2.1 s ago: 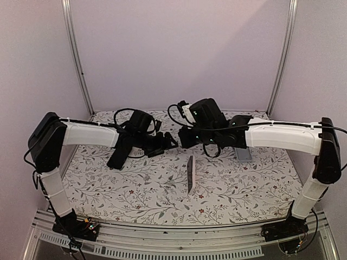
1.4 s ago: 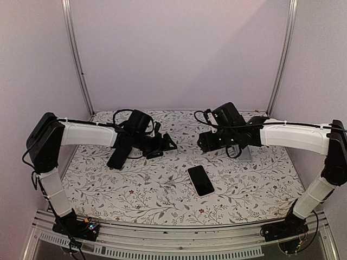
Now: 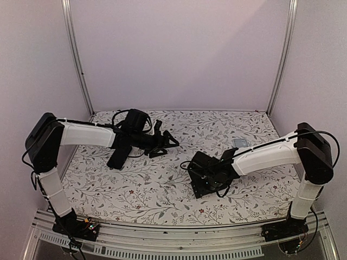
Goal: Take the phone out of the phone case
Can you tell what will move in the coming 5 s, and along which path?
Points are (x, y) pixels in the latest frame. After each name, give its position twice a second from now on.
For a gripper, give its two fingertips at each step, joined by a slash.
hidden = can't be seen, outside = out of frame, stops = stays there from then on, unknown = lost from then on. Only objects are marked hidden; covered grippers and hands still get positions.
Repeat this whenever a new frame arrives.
black smartphone: (201, 180) (192, 172) (183, 161) (182, 150) (181, 135) (180, 121) (179, 114) (178, 110) (178, 109) (178, 107) (176, 101)
pale pink phone case: (201, 181) (192, 173) (183, 162) (182, 151) (181, 136) (180, 121) (179, 114) (178, 110) (178, 109) (178, 107) (176, 101)
robot's left gripper: (166, 152)/(178, 144) (168, 162)/(179, 153) (174, 160)/(179, 152) (177, 145)/(178, 144) (174, 132)/(174, 130) (172, 116)/(171, 115) (169, 108)/(169, 107) (170, 107)/(170, 105) (170, 105)/(169, 103) (170, 105)/(169, 103) (165, 93)/(164, 92)
robot's right gripper: (195, 192)/(213, 187) (190, 183)/(206, 177) (182, 173)/(197, 165) (182, 164)/(196, 155) (189, 133)/(205, 132) (194, 122)/(198, 127) (188, 125)/(191, 128) (189, 126)/(191, 128) (190, 123)/(191, 125) (191, 126)/(193, 128) (193, 137)/(196, 140)

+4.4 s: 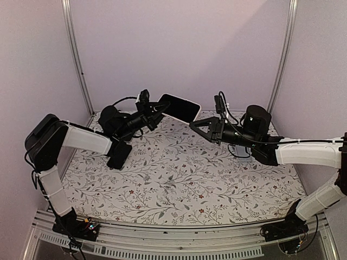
black smartphone: (178, 109) (176, 103) (174, 98) (175, 103) (176, 108) (178, 114) (180, 115) (181, 111) (181, 104) (181, 100) (181, 100)
pale pink phone case: (178, 109) (176, 103) (174, 98) (175, 103) (176, 108) (178, 114) (180, 115) (181, 111) (181, 104) (181, 100) (181, 100)
robot's left gripper: (170, 105)/(169, 103) (167, 99)/(167, 98) (165, 94)/(164, 93) (168, 99)/(167, 98) (169, 104)/(169, 103) (163, 107)/(161, 102) (165, 108)/(164, 105) (167, 106)/(167, 105) (165, 97)/(164, 96) stops
robot's right gripper: (191, 125)/(192, 127) (193, 132)/(195, 134) (193, 132)/(198, 135) (190, 110)/(194, 113) (185, 111)/(185, 112) (188, 115)/(189, 116) (191, 115)/(191, 116) (190, 111)/(193, 116) (202, 113)/(203, 118) (204, 110)/(204, 114) (203, 111)/(203, 115)

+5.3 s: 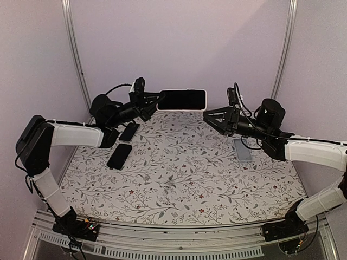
black smartphone: (182, 100) (181, 96) (183, 98) (183, 98) (183, 97) (183, 97) (184, 98) (185, 98) (185, 96) (183, 90) (184, 92)
pale pink phone case: (182, 100) (181, 96) (183, 98) (183, 98) (183, 97) (183, 97) (184, 98) (185, 99) (185, 96) (183, 90) (184, 92)
robot's right gripper: (205, 114)/(205, 118) (206, 116)/(207, 122) (208, 109)/(208, 113) (205, 109)/(205, 114) (205, 109)/(205, 114) (206, 110)/(206, 116) (208, 110)/(208, 115) (208, 111)/(209, 116) (209, 113)/(210, 118) (208, 121)/(211, 127) (212, 107)/(213, 110)

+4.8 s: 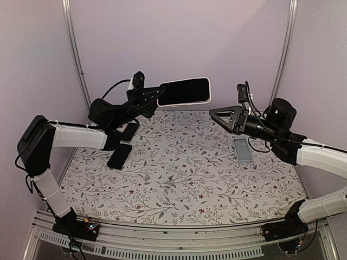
black smartphone: (184, 92) (184, 92) (184, 92) (184, 93) (185, 94) (186, 95) (186, 96) (186, 98) stops
pale pink phone case: (184, 92) (184, 92) (184, 92) (184, 93) (185, 94) (186, 95) (186, 96) (186, 98) stops
robot's left gripper: (166, 90)/(165, 89) (166, 90)/(165, 89) (166, 90)/(165, 89) (168, 92)/(167, 91) (168, 93)/(167, 92) (169, 94)/(168, 93) (169, 95)/(168, 94) (169, 97)/(169, 96) (169, 100)/(169, 99) (171, 103)/(170, 102) (172, 102)/(171, 101)
robot's right gripper: (210, 113)/(212, 117) (212, 102)/(212, 105) (207, 104)/(209, 108) (209, 105)/(210, 112) (209, 106)/(211, 112) (210, 106)/(211, 112) (210, 107)/(211, 111) (210, 108)/(210, 113) (208, 108)/(208, 113) (206, 111)/(206, 115) (208, 105)/(208, 107)

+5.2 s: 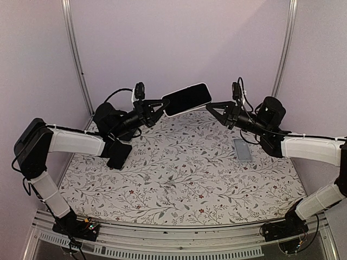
black smartphone: (187, 100) (183, 140) (175, 179) (158, 199) (158, 199) (158, 199) (158, 199) (158, 199) (158, 199) (165, 191) (174, 180)
pale pink phone case: (187, 100) (183, 140) (175, 179) (158, 200) (158, 200) (158, 200) (158, 200) (158, 200) (158, 200) (165, 192) (175, 181)
robot's left gripper: (171, 104)/(170, 103) (176, 126)/(176, 123) (175, 143)/(176, 141) (157, 151)/(161, 146) (145, 174)/(156, 171) (144, 186)/(160, 194) (150, 190)/(162, 205) (152, 192)/(162, 209) (155, 192)/(165, 210) (161, 191)/(170, 205) (170, 178)/(181, 185)
robot's right gripper: (207, 106)/(206, 107) (205, 110)/(205, 110) (204, 125)/(204, 125) (177, 170)/(192, 166) (178, 201)/(192, 195) (193, 196)/(206, 195) (201, 189)/(213, 190) (203, 188)/(214, 189) (204, 186)/(215, 188) (205, 179)/(215, 183) (194, 166)/(202, 171)

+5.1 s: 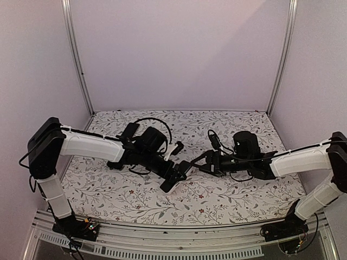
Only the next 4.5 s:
black smartphone: (176, 177) (184, 170) (186, 170) (188, 170) (186, 161) (184, 158) (183, 161) (182, 163) (180, 162) (177, 159)
pale pink phone case: (177, 178) (185, 171) (187, 170) (188, 170) (186, 162) (185, 158) (184, 161) (183, 163) (181, 163) (178, 160)
robot's left gripper: (174, 173)/(185, 178) (183, 167)/(192, 167) (186, 169)/(193, 166) (187, 169)/(193, 164) (182, 171)/(189, 167) (181, 156)/(190, 155) (181, 158)/(192, 160) (179, 159)/(190, 161) (179, 159)/(190, 161) (174, 154)/(186, 157)
robot's right gripper: (191, 163)/(200, 169) (192, 156)/(198, 162) (195, 153)/(196, 155) (196, 153)/(197, 155) (197, 161)/(199, 164) (197, 162)/(203, 168) (194, 139)/(201, 145) (194, 146)/(201, 151) (195, 147)/(202, 152) (192, 145)/(198, 149)

